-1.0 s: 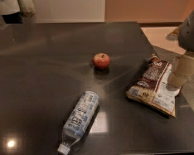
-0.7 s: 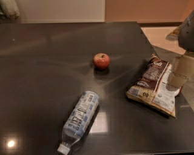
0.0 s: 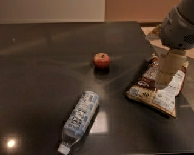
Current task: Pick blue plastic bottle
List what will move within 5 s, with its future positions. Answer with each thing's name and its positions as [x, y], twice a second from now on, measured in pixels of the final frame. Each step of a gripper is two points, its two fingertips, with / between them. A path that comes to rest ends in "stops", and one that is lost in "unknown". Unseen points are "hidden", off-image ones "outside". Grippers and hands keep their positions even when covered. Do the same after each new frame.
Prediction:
blue-labeled plastic bottle: [80, 118] [80, 118] [80, 118] [80, 118] [80, 118] [80, 118] [80, 118] [80, 118] [80, 118] [81, 111] [79, 97]
robot gripper: [146, 38]/[159, 88] [122, 48]/[145, 95] [100, 56]/[130, 102] [85, 66]/[120, 109] [74, 76]/[112, 115] [69, 84]/[110, 121] [65, 92]/[109, 127] [69, 100]/[101, 124] [74, 108]/[92, 122] [75, 102]/[93, 115] [74, 88]/[91, 101]

